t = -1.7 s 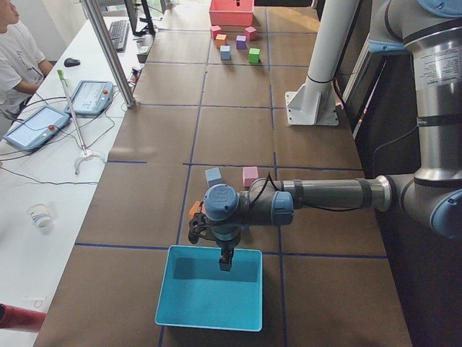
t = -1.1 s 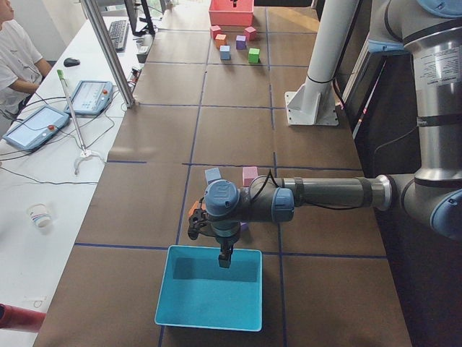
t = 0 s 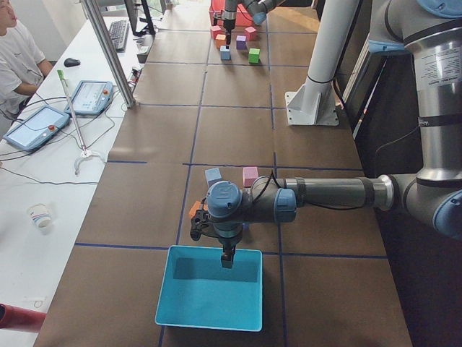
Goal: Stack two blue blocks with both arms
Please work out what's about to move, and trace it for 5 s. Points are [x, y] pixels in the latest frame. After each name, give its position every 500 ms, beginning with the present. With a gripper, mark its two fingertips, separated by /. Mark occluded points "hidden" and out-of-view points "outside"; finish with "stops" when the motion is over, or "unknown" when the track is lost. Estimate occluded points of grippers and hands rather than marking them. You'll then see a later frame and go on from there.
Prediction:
blue block: [225, 53] [225, 53] [225, 54] [220, 67] [215, 82] [215, 98] [216, 102] stops
left gripper: [227, 267]/[229, 258] [227, 267]/[229, 258] [227, 267]/[229, 258] [227, 267]/[229, 258] [227, 267]/[229, 258] [226, 266]/[228, 257] [224, 265]/[227, 255] [210, 254]/[214, 245] [201, 232]/[206, 223] [205, 204]/[208, 196] [209, 177]/[211, 170]
right gripper: [228, 48]/[228, 44] [227, 53]/[227, 48] [226, 58]/[226, 53] [220, 71]/[220, 66] [216, 86]/[216, 81] [214, 101]/[214, 95] [213, 102]/[214, 96] [205, 82]/[206, 77] [206, 54]/[207, 50] [220, 31]/[221, 28] [234, 8]/[234, 5]

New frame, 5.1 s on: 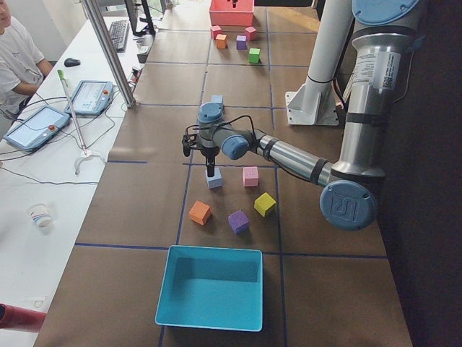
blue block: [214, 178] [214, 178] [214, 178] [214, 164] [215, 135] [216, 106] [217, 92] stops
left gripper: [211, 176]/[212, 170] [212, 182]/[213, 175] [213, 185]/[213, 177] [214, 170]/[214, 163] [214, 140]/[215, 134] [215, 110]/[217, 105] [215, 96]/[218, 90] [210, 102]/[215, 96] [197, 114]/[204, 105] [183, 126]/[194, 114] [175, 168]/[187, 153]

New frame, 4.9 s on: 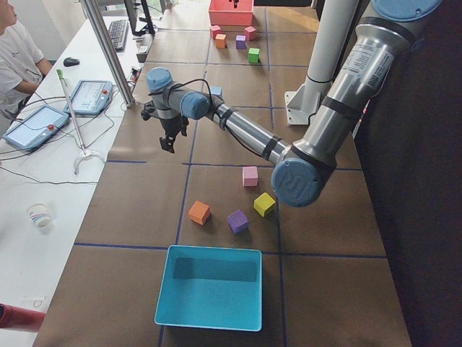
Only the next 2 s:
left gripper: [170, 153]/[183, 137] [188, 204]/[196, 191] [205, 256]/[208, 246] [212, 266]/[214, 256] [215, 265]/[217, 255]

